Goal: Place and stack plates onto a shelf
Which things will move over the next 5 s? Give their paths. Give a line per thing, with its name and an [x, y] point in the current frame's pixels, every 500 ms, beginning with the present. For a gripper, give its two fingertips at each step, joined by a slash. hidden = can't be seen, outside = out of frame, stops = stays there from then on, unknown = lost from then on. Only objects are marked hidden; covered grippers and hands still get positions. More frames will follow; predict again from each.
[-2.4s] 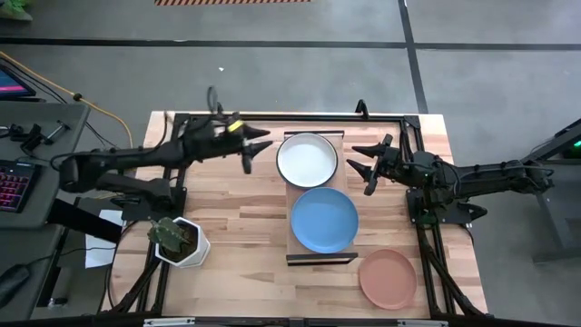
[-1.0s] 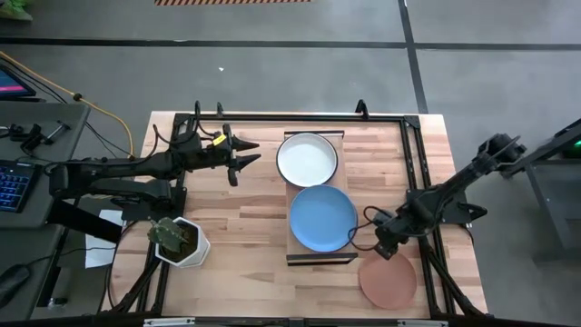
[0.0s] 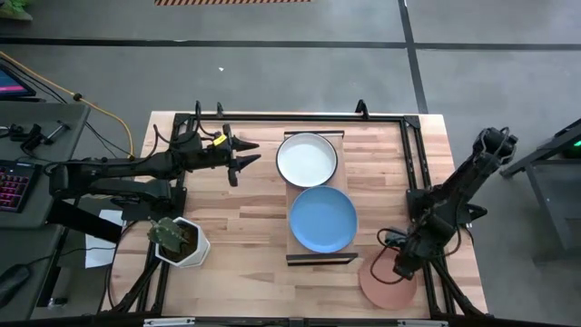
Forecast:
pink plate: [388, 280] [388, 280] [388, 280] [391, 279] [384, 274] [370, 267] [330, 224] [325, 224] [324, 222] stops
robot's right gripper: [398, 268]/[402, 258] [401, 259]/[405, 250] [395, 257]/[399, 247] [400, 252]/[400, 252] [400, 258]/[400, 258] [381, 239]/[381, 239] [347, 200]/[347, 200] [345, 202]/[345, 202] [345, 199]/[345, 199] [342, 202]/[347, 195] [371, 193]/[377, 182]

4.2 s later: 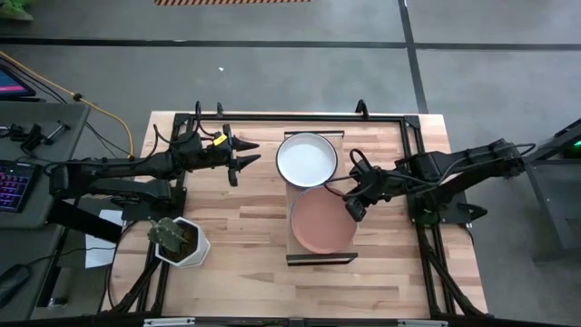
robot's left gripper: [259, 146]/[261, 155] [259, 147]/[261, 155] [252, 148]/[253, 157] [243, 166]/[242, 175] [232, 178]/[232, 178] [229, 188]/[229, 188] stops
robot's right gripper: [344, 199]/[345, 198] [347, 205]/[351, 196] [377, 189]/[384, 178] [375, 186]/[378, 179] [374, 187]/[374, 187] [377, 187]/[377, 187] [370, 191]/[370, 191] [370, 178]/[370, 178] [362, 190]/[362, 190] stops

